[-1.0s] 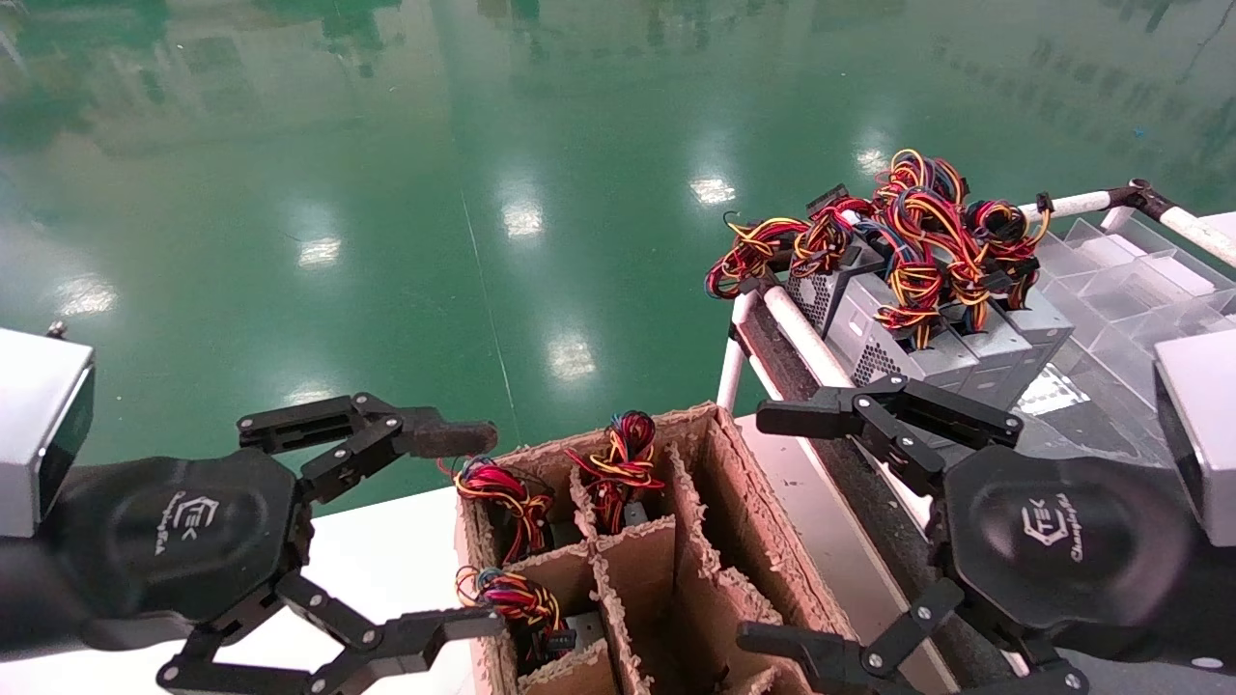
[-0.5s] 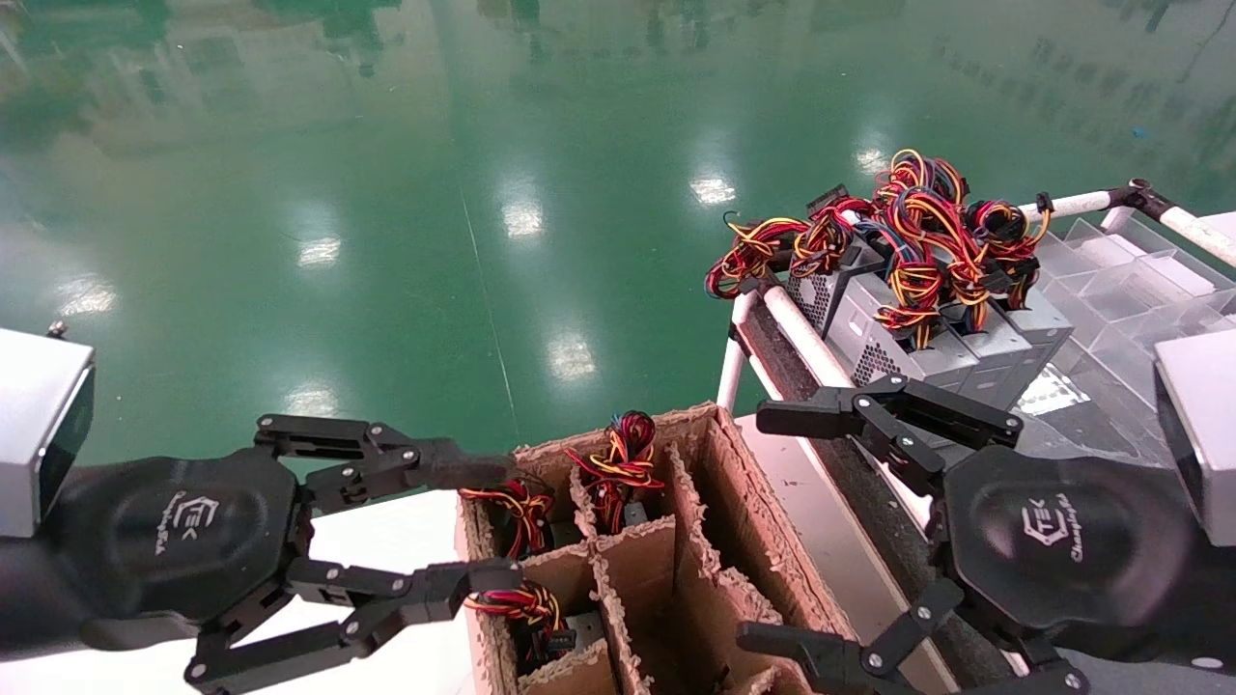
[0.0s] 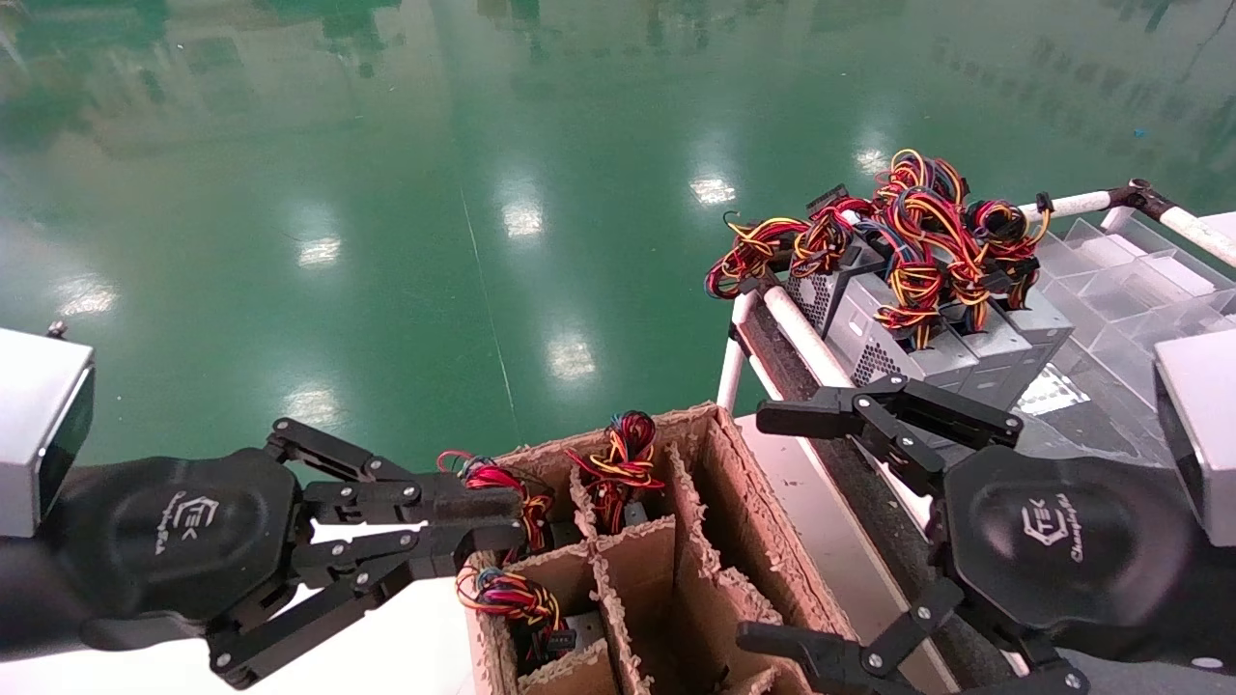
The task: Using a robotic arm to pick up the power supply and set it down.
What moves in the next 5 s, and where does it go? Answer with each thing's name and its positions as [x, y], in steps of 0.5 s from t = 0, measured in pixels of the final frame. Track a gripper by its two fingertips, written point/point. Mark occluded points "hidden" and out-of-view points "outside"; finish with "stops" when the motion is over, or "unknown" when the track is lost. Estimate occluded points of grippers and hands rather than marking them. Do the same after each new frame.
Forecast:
grey power supply with coloured cables: [548, 631] [548, 631] [548, 631] [548, 631] [548, 631] [548, 631] [548, 631] [548, 631] [550, 627] [557, 620] [593, 567]
robot's left gripper: [343, 555]/[347, 510] [347, 538]/[348, 526] [344, 552]/[348, 513] [327, 597]/[339, 477] [299, 638]/[321, 451] [289, 650]/[314, 444] stops
robot's right gripper: [714, 609]/[734, 450] [714, 609]/[734, 450] [716, 590]/[739, 449] [659, 601]/[687, 490] [595, 632]/[621, 523] [505, 655]/[536, 551] [468, 657]/[499, 556] [476, 636]/[501, 560] [482, 610]/[493, 574] [496, 589]/[500, 575] [554, 465]/[559, 455]

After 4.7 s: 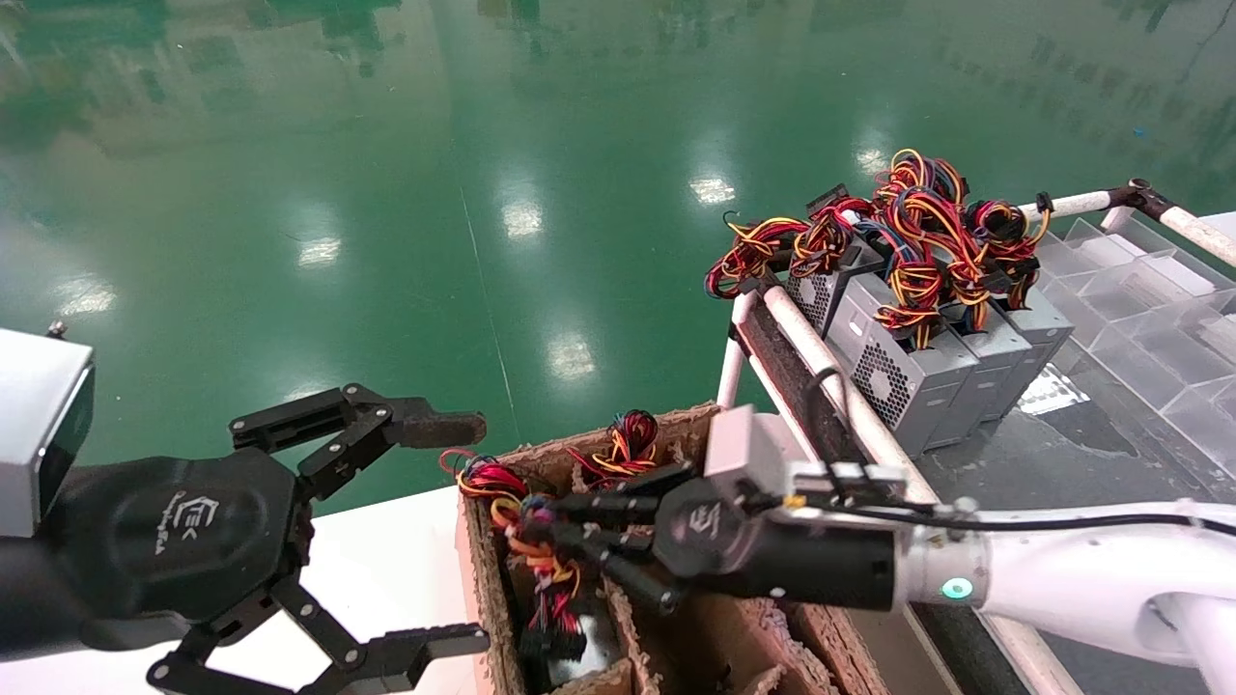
grey power supply with coloured cables: [562, 616] [613, 534] [766, 465] [987, 402] [1099, 447] [1076, 488] [1005, 459] [966, 425] [955, 424] stops
robot's right gripper: [511, 553]/[515, 541] [594, 398]/[599, 388] [759, 251]/[763, 241] [1048, 193]/[1055, 183] outside [1164, 341]/[1171, 332] [1013, 322]/[1019, 315] [956, 304]/[962, 296] [966, 304]/[973, 294] [995, 290]/[1016, 264] [994, 276]/[1035, 219]

